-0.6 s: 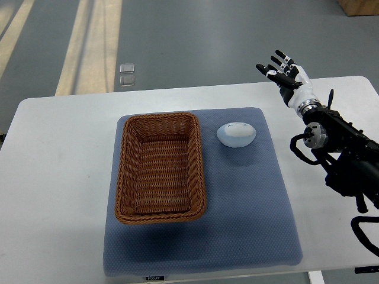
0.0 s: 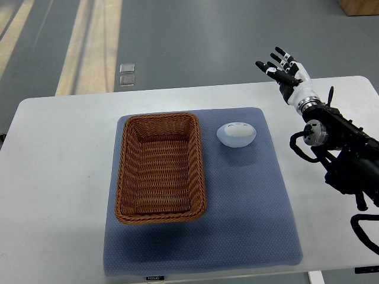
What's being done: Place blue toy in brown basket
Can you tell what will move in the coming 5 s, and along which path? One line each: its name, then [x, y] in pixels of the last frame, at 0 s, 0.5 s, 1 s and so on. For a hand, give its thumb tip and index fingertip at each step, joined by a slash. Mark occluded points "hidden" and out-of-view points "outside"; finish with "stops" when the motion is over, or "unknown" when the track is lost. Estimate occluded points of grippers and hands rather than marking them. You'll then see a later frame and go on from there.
light blue oval plush toy: [236, 135] [236, 135] [236, 135] [236, 135] [236, 135] [236, 135] [237, 136] [237, 137] [237, 131] [223, 105] [177, 118]
five-fingered robot hand: [256, 63]/[276, 49] [261, 60]/[279, 38] [266, 56]/[281, 28] [270, 52]/[284, 18] [251, 100]/[233, 65] [246, 133]/[217, 105] [241, 143]/[218, 119] [237, 142]/[223, 122] [233, 134]/[226, 118] [220, 107]/[212, 90] [174, 119]/[163, 103]

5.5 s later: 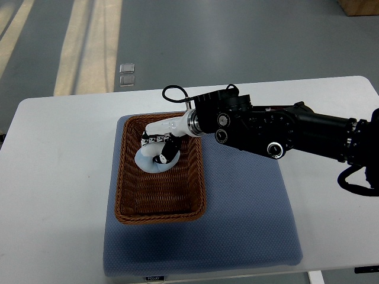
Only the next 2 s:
light blue oval plush toy: [157, 159] [155, 164] [152, 166] stops
five-fingered robot hand: [154, 160]/[143, 144] [161, 169]/[139, 147] [165, 123]/[151, 91] [189, 67]/[193, 36] [246, 50]/[262, 39]

